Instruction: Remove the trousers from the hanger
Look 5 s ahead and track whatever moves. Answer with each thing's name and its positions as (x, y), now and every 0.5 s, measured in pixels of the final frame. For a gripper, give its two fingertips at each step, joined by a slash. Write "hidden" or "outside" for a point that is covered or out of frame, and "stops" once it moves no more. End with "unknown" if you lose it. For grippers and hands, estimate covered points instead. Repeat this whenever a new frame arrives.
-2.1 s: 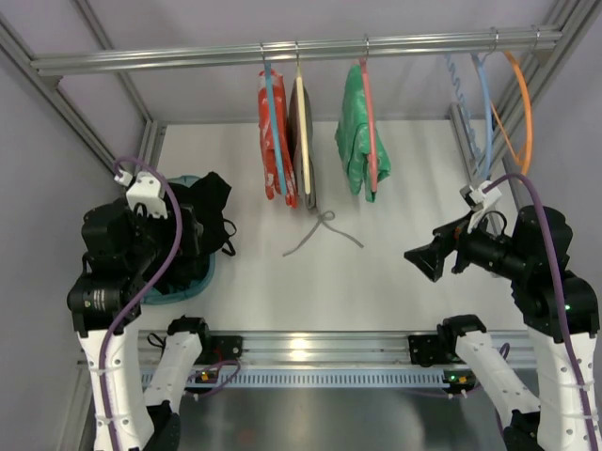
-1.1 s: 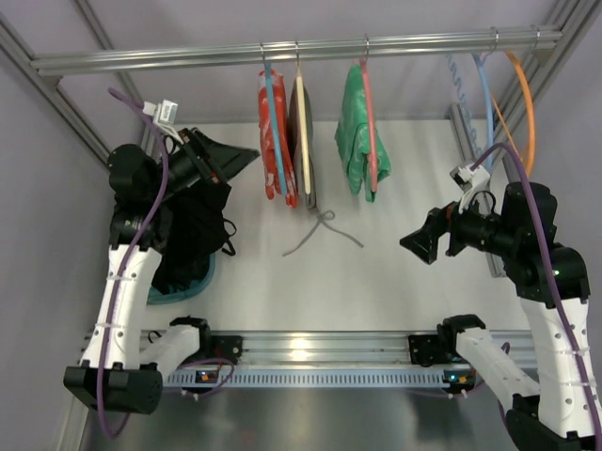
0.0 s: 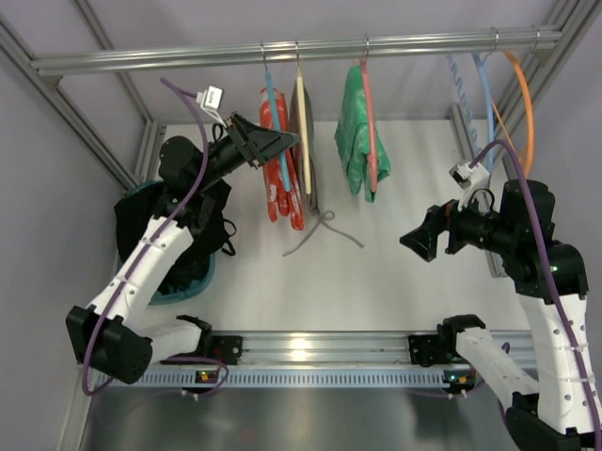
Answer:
red and white trousers: (280, 160) (278, 164) (277, 155) (274, 165) (270, 194) (270, 175) (257, 167) (251, 168) (249, 178) (255, 187) (256, 183)
teal blue plastic hanger: (277, 127) (280, 123) (276, 115) (271, 136) (269, 181) (262, 167) (249, 166) (246, 171) (248, 180) (250, 185) (252, 181)
robot's left gripper: (298, 136)/(300, 136) (301, 129)/(302, 128) (297, 118)/(298, 117) (289, 161)/(290, 163) (287, 200)/(288, 203) (280, 191)/(282, 195) (270, 195)/(273, 201) (267, 207)/(270, 214) (210, 202)/(239, 228) (228, 198)/(258, 227) (236, 190)/(251, 202)
robot's right gripper: (400, 237)/(427, 222) (400, 230)/(426, 214) (398, 227)/(423, 211) (391, 194)/(413, 179) (338, 148)/(351, 140) (268, 146)/(281, 138) (223, 166)/(236, 161) (219, 182)/(219, 182) (225, 194)/(225, 194) stops

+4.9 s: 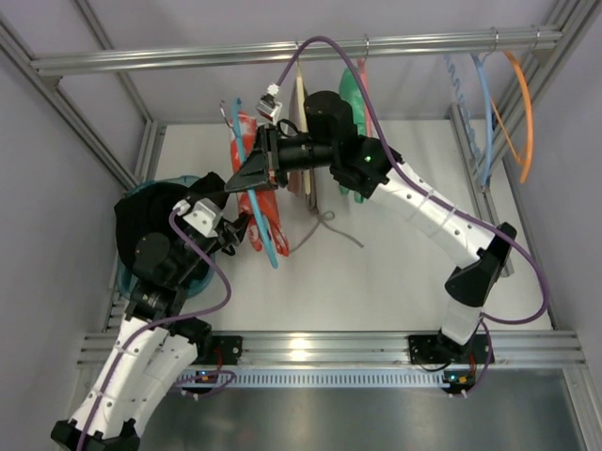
red and white trousers: (257, 185) (254, 175) (267, 167) (276, 170) (279, 168) (281, 164) (276, 152) (274, 149) (270, 137) (233, 107) (110, 120)
teal blue plastic hanger: (251, 183) (259, 172) (284, 160) (284, 162) (277, 163) (272, 162) (271, 157) (279, 155) (300, 155) (314, 167) (323, 177)
cream hanger: (303, 127) (303, 127) (304, 127) (308, 126) (304, 127) (304, 127) (304, 127) (305, 127) (311, 125) (315, 122) (319, 122)
robot's left gripper: (231, 189)/(255, 208) (235, 183)/(237, 183) (228, 166)/(230, 167) (242, 169)/(244, 170) (248, 168)/(266, 180) (252, 161)/(281, 180) (255, 153)/(273, 161) (261, 149)/(265, 151) (242, 126)/(246, 127) (179, 89)/(184, 88) (60, 93)/(65, 90)
robot's right gripper: (225, 190)/(225, 190) (237, 180)/(237, 180) (268, 173)/(268, 173) (259, 173)/(259, 173) (249, 172)/(250, 172) (245, 175)/(245, 175) (243, 169)/(243, 169) (256, 165)/(256, 165) (289, 169)/(289, 169) (295, 183)/(295, 183) (303, 191)/(303, 191)

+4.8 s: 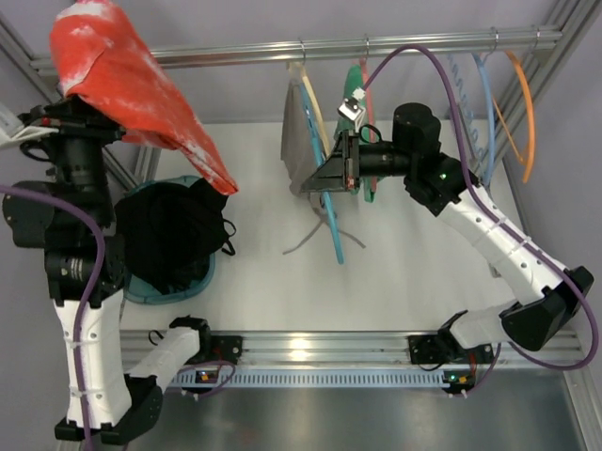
red and white trousers: (130, 90) (68, 182) (63, 240) (137, 238) (176, 232) (173, 227) stops
teal blue plastic hanger: (321, 173) (328, 186) (323, 202) (317, 207) (314, 206) (296, 221) (265, 251) (253, 266) (261, 266) (261, 249) (254, 228)
robot's left gripper: (89, 75)/(94, 73) (12, 179)/(19, 175) (24, 242)/(31, 238) (125, 205)/(130, 204) (163, 201)/(199, 206) (182, 198)/(220, 230) (205, 213)/(229, 245) (216, 225)/(223, 235) (221, 230)/(221, 231) (212, 212)/(212, 212) (205, 208)/(205, 208)
robot's right gripper: (301, 187)/(301, 187) (315, 218)/(315, 218) (321, 244)/(321, 243) (320, 253)/(320, 253) (320, 248)/(320, 248) (309, 259)/(309, 258) (271, 293)/(271, 293) (267, 307)/(267, 307) (276, 267)/(275, 252) (312, 248)/(320, 214) (297, 249)/(306, 231)

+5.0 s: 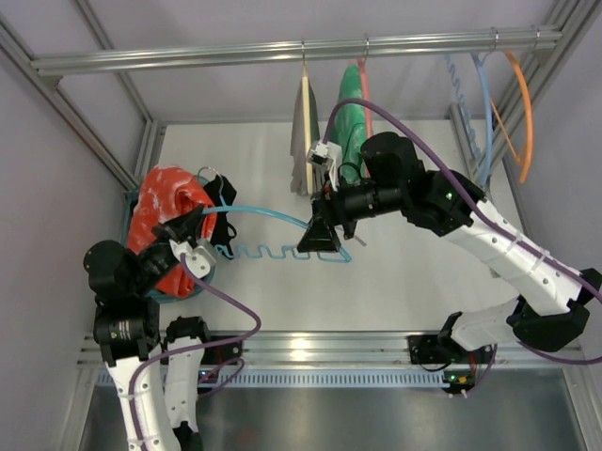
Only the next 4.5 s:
teal blue plastic hanger: (254, 228) (257, 225) (275, 194) (364, 158) (418, 144) (464, 131) (469, 115) (474, 107) (469, 111) (460, 113)
robot's left gripper: (205, 208)/(205, 208) (204, 206)/(208, 212) (180, 167)/(220, 205) (171, 132)/(208, 152) (180, 143)/(214, 159) (179, 154)/(214, 172) (176, 162)/(214, 181) (175, 161)/(213, 180) (175, 161)/(213, 180) (185, 173)/(219, 185)
robot's right gripper: (297, 249)/(306, 231) (301, 241)/(301, 240) (328, 214)/(329, 213) (415, 205)/(416, 203) (471, 222)/(472, 222) (475, 156)/(477, 156) (480, 135)/(482, 135) (482, 125)/(484, 125) (480, 134)/(482, 134) (472, 154)/(482, 155)

